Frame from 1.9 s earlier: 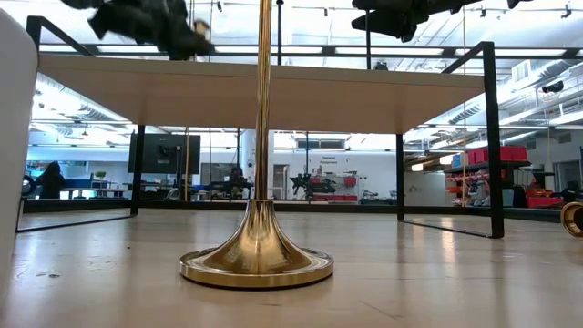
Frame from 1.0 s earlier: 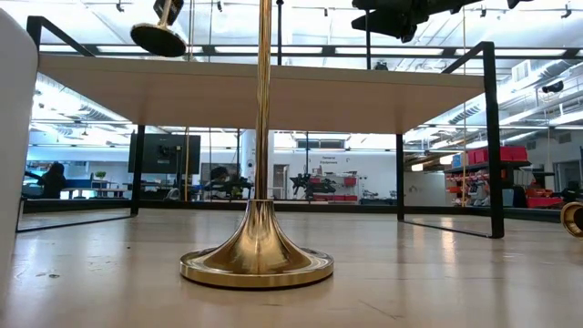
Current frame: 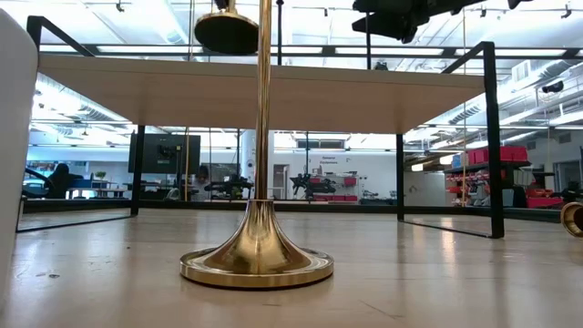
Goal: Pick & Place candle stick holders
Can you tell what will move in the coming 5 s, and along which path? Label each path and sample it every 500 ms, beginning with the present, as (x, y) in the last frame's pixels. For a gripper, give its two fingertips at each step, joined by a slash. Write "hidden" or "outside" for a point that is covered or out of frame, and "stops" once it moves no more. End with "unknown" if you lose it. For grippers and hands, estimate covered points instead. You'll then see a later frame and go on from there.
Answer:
gold candlestick holder: (228, 26) (249, 34) (264, 40) (232, 40) (189, 40) (155, 39) (141, 39) stops
robot's left gripper: outside outside outside outside outside (201, 5)/(200, 4) (187, 1)/outside (188, 5)/outside (185, 4)/outside outside outside
robot's right gripper: (351, 10)/(353, 28) (352, 13)/(353, 31) (363, 6)/(363, 24) (366, 10)/(366, 28) (367, 12)/(366, 30) (367, 14)/(367, 32) (367, 15)/(367, 33) (367, 15)/(367, 33) (368, 16)/(367, 34) (369, 14)/(369, 32) outside/(392, 5)

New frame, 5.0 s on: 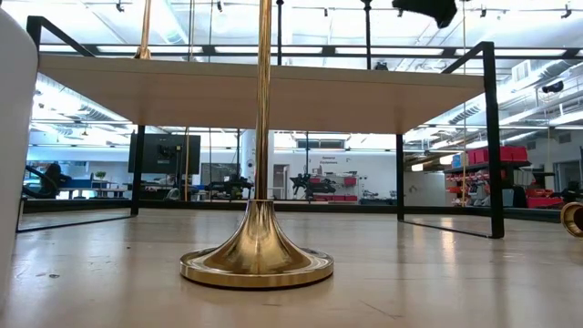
gold candlestick holder: (261, 173) (261, 173) (261, 173) (261, 173) (261, 173) (261, 173) (261, 173) (261, 173) (261, 173) (264, 166) (270, 145)
robot's right gripper: outside/(392, 5) outside outside outside outside outside outside/(265, 8) outside/(251, 3) outside outside outside

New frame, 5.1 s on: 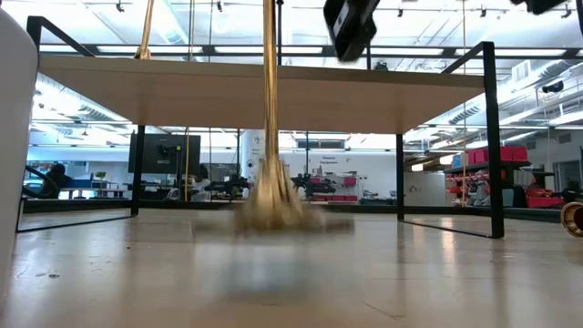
gold candlestick holder: (271, 141) (278, 50) (298, 2) (292, 25) (289, 39) (287, 42) (286, 42) stops

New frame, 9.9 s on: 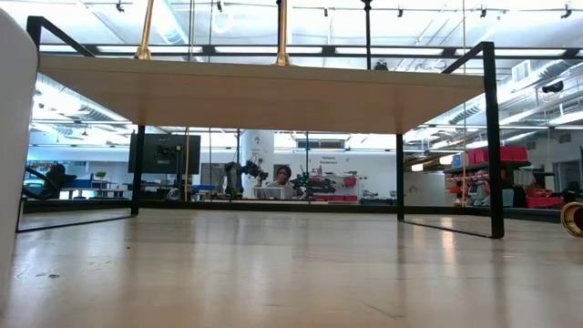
black candlestick holder: hidden hidden hidden hidden (208, 1) (207, 2) (207, 4) (200, 6) (172, 8) (162, 12) (152, 31)
robot's left gripper: outside outside outside outside outside outside outside outside outside outside (176, 5)/(176, 5)

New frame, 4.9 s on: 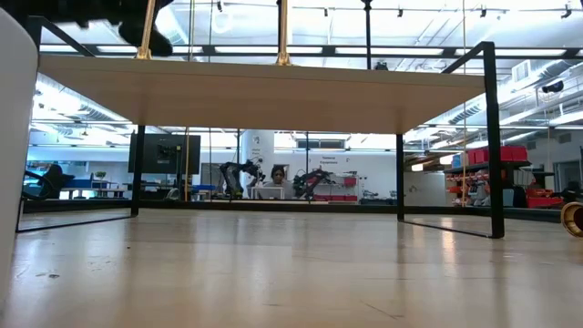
black candlestick holder: (152, 29) (150, 38) (164, 38) (178, 38) stops
robot's left gripper: outside (163, 12)/(163, 12) (181, 28)/(181, 28) (194, 46)/(194, 46) (201, 60)/(201, 60) (201, 60)/(200, 58) (202, 62)/(199, 56) (201, 58)/(194, 43) (192, 44)/(184, 28) (177, 39)/(166, 22) (161, 55)/(149, 37)

